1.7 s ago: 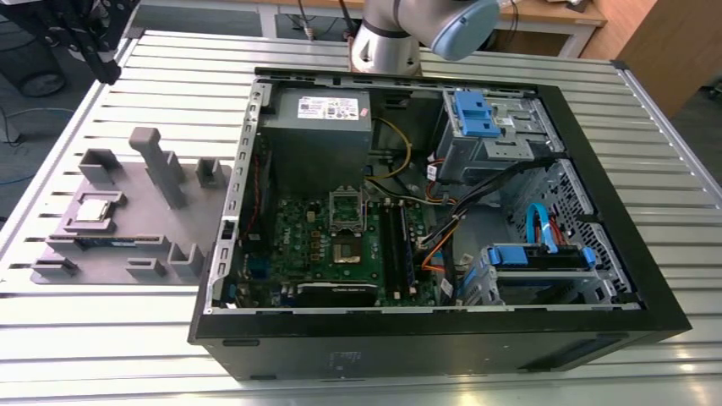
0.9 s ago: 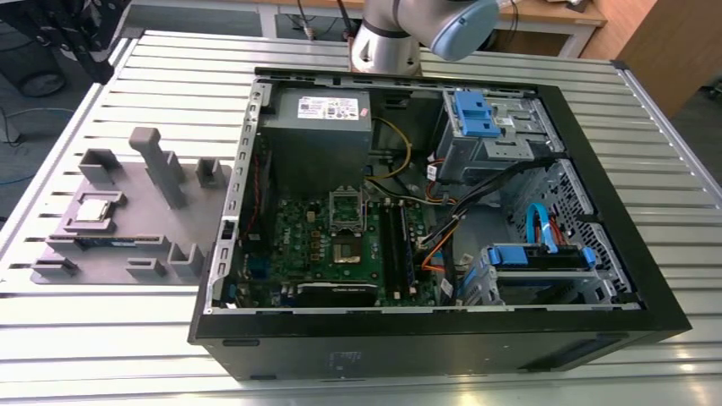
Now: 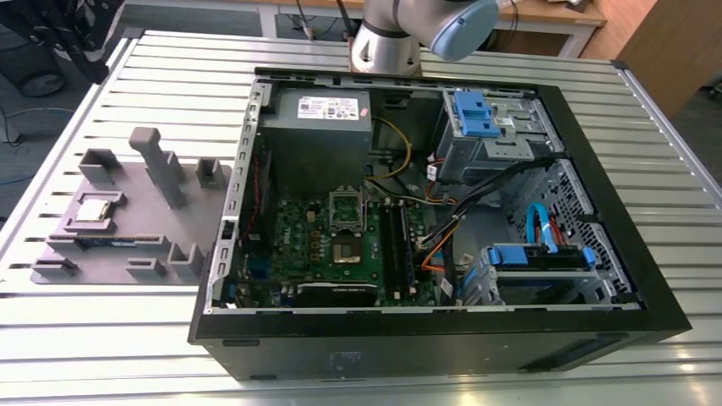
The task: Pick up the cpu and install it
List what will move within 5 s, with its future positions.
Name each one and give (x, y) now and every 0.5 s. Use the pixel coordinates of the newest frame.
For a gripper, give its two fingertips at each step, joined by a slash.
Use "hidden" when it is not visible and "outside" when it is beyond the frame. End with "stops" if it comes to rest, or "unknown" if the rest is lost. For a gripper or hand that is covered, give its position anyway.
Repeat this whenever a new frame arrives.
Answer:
gripper: (112, 100)/(111, 100) (109, 100)/(108, 100) (106, 100)/(106, 100) (104, 100)/(104, 100) (102, 100)/(101, 100) (96, 100)/(96, 100) (94, 100)/(94, 100) (93, 100)/(92, 100) (91, 100)/(91, 100) stops

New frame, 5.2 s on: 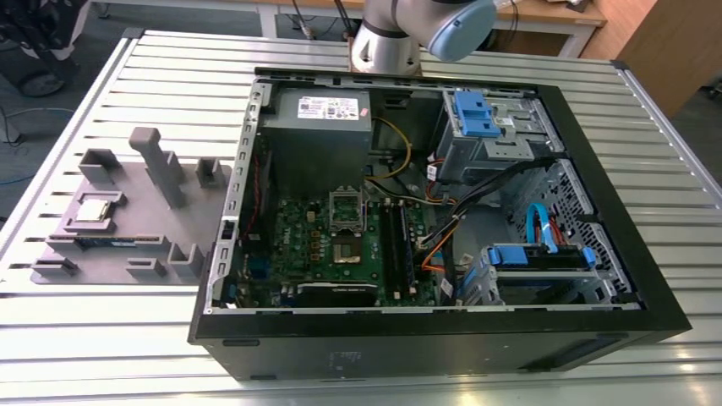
gripper: (85, 100)/(84, 100) (82, 100)/(82, 99) (79, 100)/(79, 99) (76, 100)/(75, 100) (73, 101)/(72, 101) (70, 105)/(70, 105) (70, 109)/(69, 109) (70, 111)/(70, 111) stops

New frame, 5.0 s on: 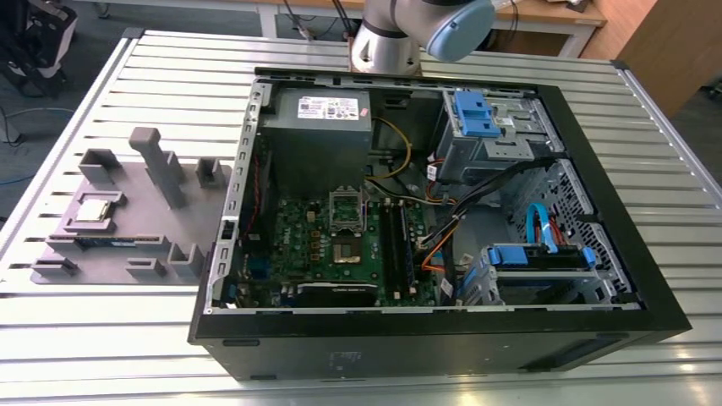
gripper: (73, 115)/(72, 115) (75, 118)/(74, 118) (77, 121)/(77, 121) (79, 124)/(79, 124) (81, 127)/(81, 127) (83, 129)/(82, 129) (85, 132)/(84, 132) (86, 134)/(85, 134) stops

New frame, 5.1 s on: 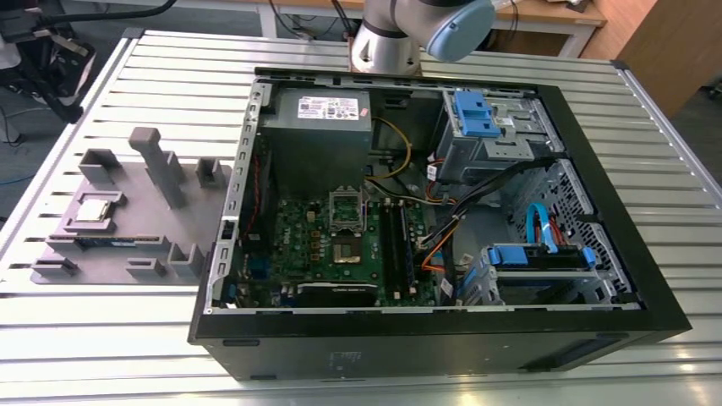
gripper: (89, 138)/(88, 138) (90, 140)/(90, 140) (92, 142)/(92, 142) (94, 146)/(94, 146) (97, 151)/(96, 151) (97, 156)/(97, 156) (95, 159)/(95, 159) (93, 161)/(93, 161) (92, 167)/(92, 167) (91, 173)/(90, 173) (90, 177)/(90, 177)

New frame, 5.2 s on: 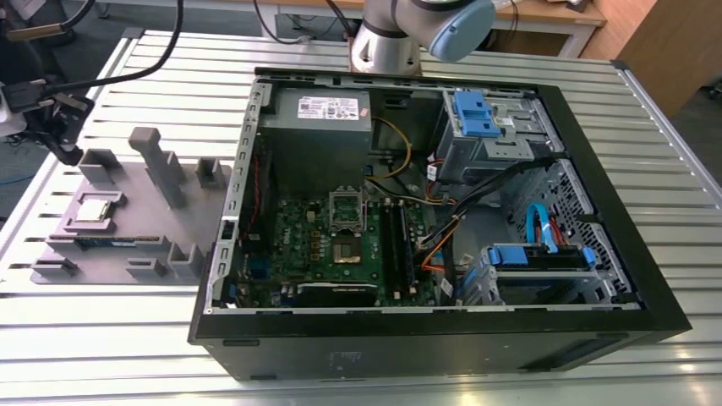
gripper: (90, 178)/(89, 178) (87, 181)/(87, 181) (84, 184)/(83, 184) (84, 189)/(84, 189) (86, 194)/(86, 194) (88, 196)/(88, 196) (89, 197)/(88, 197) stops

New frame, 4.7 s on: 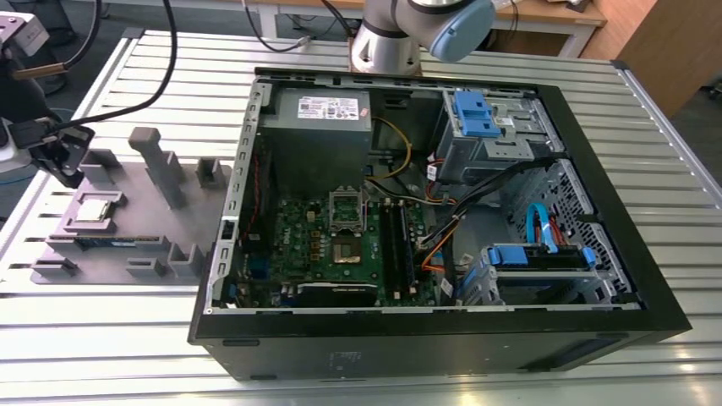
gripper: (91, 200)/(91, 200) (94, 203)/(93, 203) (96, 206)/(96, 206) (97, 207)/(96, 206) (97, 207)/(97, 207) (98, 208)/(98, 208) (98, 208)/(98, 208) (98, 208)/(98, 208) (100, 210)/(99, 210) stops

